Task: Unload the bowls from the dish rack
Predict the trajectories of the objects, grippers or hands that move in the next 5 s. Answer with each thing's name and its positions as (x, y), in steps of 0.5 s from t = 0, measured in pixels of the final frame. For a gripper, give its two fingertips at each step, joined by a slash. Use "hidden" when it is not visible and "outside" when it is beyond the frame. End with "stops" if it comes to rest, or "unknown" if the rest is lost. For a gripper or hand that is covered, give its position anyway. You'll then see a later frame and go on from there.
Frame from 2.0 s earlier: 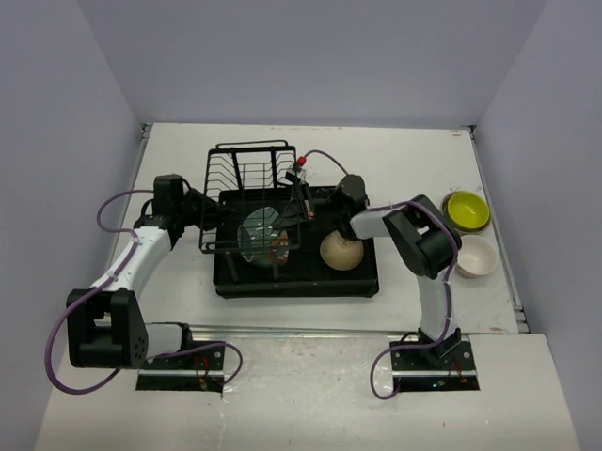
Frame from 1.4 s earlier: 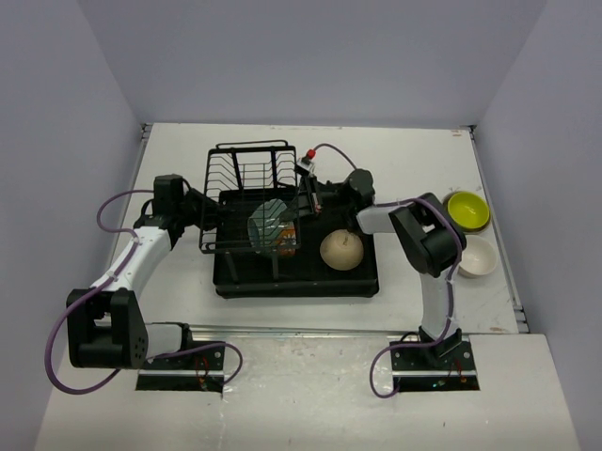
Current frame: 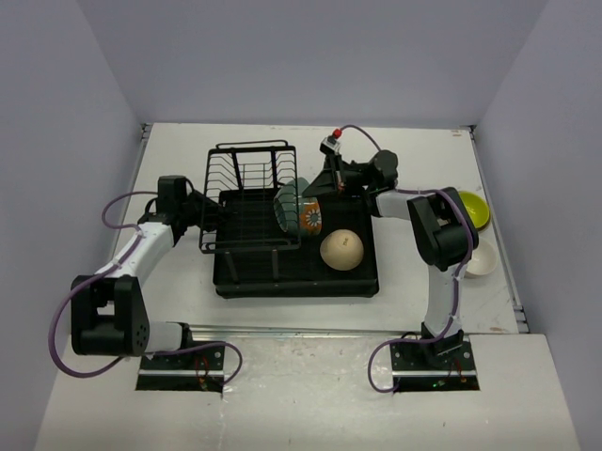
green bowl with orange flower pattern: (298, 208) (305, 196) (314, 186) (328, 163) (346, 148) (363, 145) (371, 152) (382, 162) (396, 172) (418, 171) (428, 182)
robot's right gripper: (303, 196)/(303, 196) (310, 185)/(310, 186) (320, 175)/(320, 176) (334, 153)/(334, 154) (352, 134)/(352, 134) (372, 129)/(372, 129) (375, 138)/(375, 139) (381, 149)/(381, 149) (391, 154)/(391, 155) (406, 157)/(407, 158) (415, 167)/(416, 167)

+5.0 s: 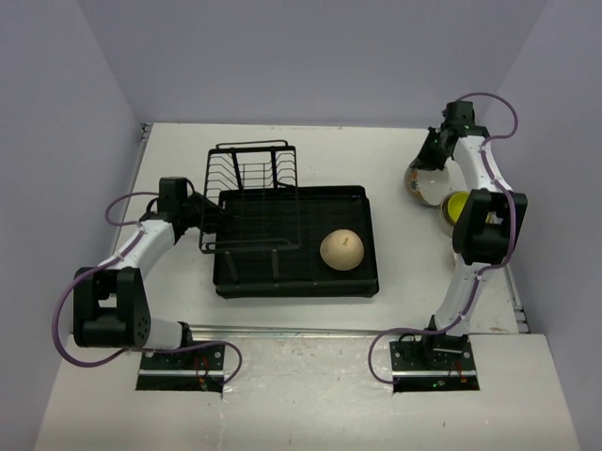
green bowl with orange flower pattern: (428, 182) (432, 180) (437, 176) (444, 174) (453, 172) stops
robot's left gripper: (235, 217)/(236, 216) (235, 218)/(236, 216) (235, 218)/(236, 217) (235, 220)/(236, 219) (236, 222)/(237, 221) (236, 224)/(237, 223) (236, 226)/(237, 225) (235, 225)/(239, 217) (226, 215)/(232, 200) (220, 209)/(226, 194) (218, 215)/(225, 201)
robot's right gripper: (415, 167)/(416, 167) (419, 162)/(421, 163) (416, 162)/(417, 162) (424, 163)/(425, 163) (433, 162)/(434, 163) (436, 164)/(438, 164) (420, 163)/(435, 166) (402, 139)/(421, 143) (382, 154)/(400, 158) (352, 191)/(367, 192) (349, 243)/(364, 242)

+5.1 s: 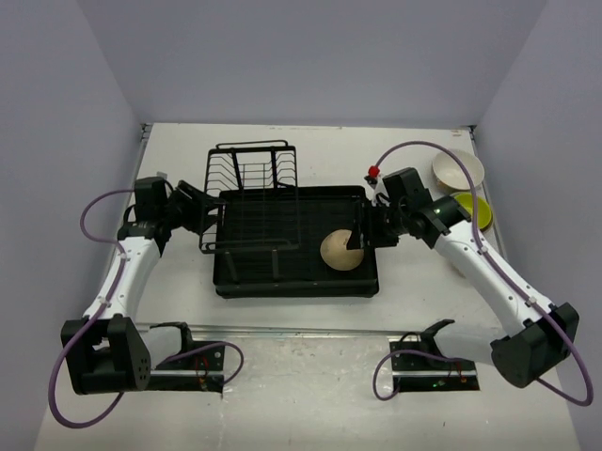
small tan bowl: (341, 250) (340, 249) (333, 244) (319, 234) (317, 231) (315, 228) (315, 228) (313, 227) (306, 225) stops
robot's left gripper: (218, 216)/(225, 202) (219, 224)/(225, 211) (220, 228)/(227, 213) (229, 235)/(241, 215) (239, 232)/(250, 214) (241, 242)/(253, 223) (242, 242)/(254, 223) (242, 242)/(254, 223) (241, 243)/(254, 224) (241, 240)/(253, 221) (241, 237)/(253, 218)
robot's right gripper: (349, 245)/(363, 245) (347, 253)/(361, 252) (337, 250)/(351, 250) (318, 240)/(331, 239) (307, 229)/(320, 229) (302, 231)/(315, 232) (311, 222)/(325, 222) (319, 224)/(334, 224) (308, 230)/(323, 231) (305, 218)/(321, 219) (316, 210)/(332, 213)

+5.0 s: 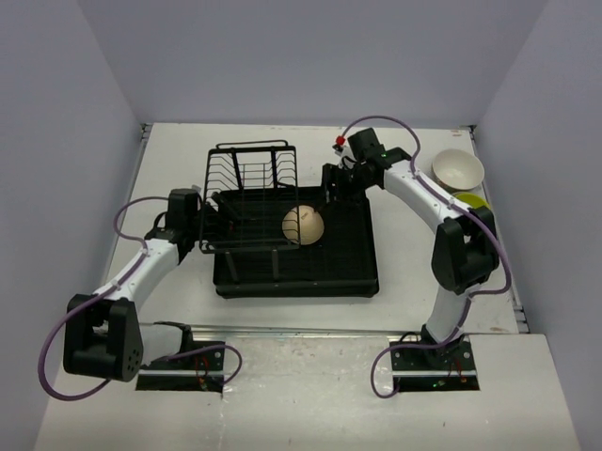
small tan bowl: (303, 225) (297, 228) (281, 234) (280, 234) (280, 234) (279, 234) (275, 234) (269, 234) (266, 233) stops
robot's right gripper: (316, 210)/(332, 213) (301, 220)/(316, 222) (283, 226)/(298, 230) (282, 231)/(303, 238) (281, 228)/(301, 238) (282, 230)/(302, 241) (277, 225)/(293, 237) (272, 229)/(288, 242) (269, 227)/(284, 240) (266, 222)/(276, 234) (266, 225)/(272, 236)

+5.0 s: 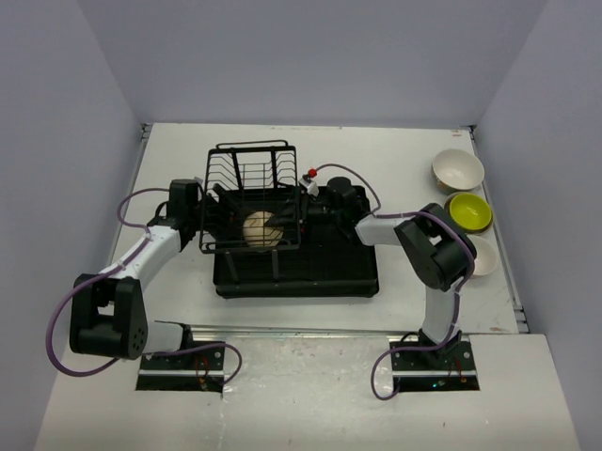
small tan bowl: (262, 231) (258, 229) (259, 230) (261, 237) (274, 237) (301, 218) (329, 184) (410, 168) (458, 214) (470, 227) (475, 244)
robot's left gripper: (242, 230)/(254, 211) (242, 228)/(253, 209) (241, 228)/(252, 208) (238, 225)/(248, 205) (230, 220)/(239, 200) (219, 216)/(228, 195) (197, 202)/(207, 181) (188, 210)/(199, 188) (191, 217)/(201, 194) stops
robot's right gripper: (266, 225)/(272, 235) (264, 227)/(265, 231) (261, 225)/(261, 226) (265, 232)/(265, 233) (276, 231)/(276, 232) (300, 218)/(300, 218) (324, 176)/(325, 177) (391, 159)/(392, 159) (442, 200)/(443, 201) (455, 215)/(456, 215) (464, 235)/(465, 236)

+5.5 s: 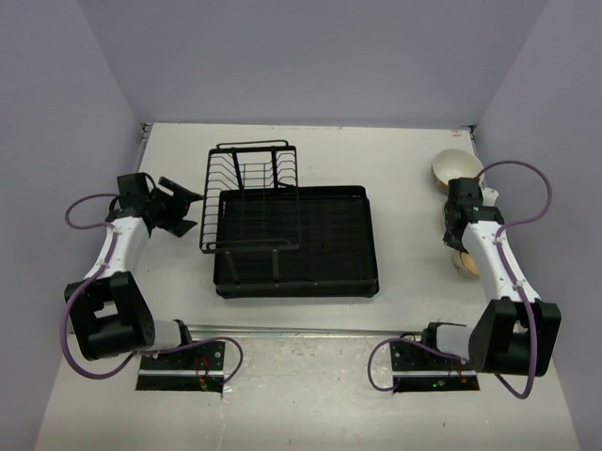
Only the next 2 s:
robot's left gripper: (195, 221)/(204, 198) (197, 214)/(204, 191) (198, 212)/(205, 189) (198, 212)/(205, 189) (191, 209)/(200, 187)
robot's right gripper: (463, 249)/(464, 249) (456, 253)/(457, 253) (458, 245)/(463, 247) (459, 236)/(469, 241) (413, 192)/(447, 201)

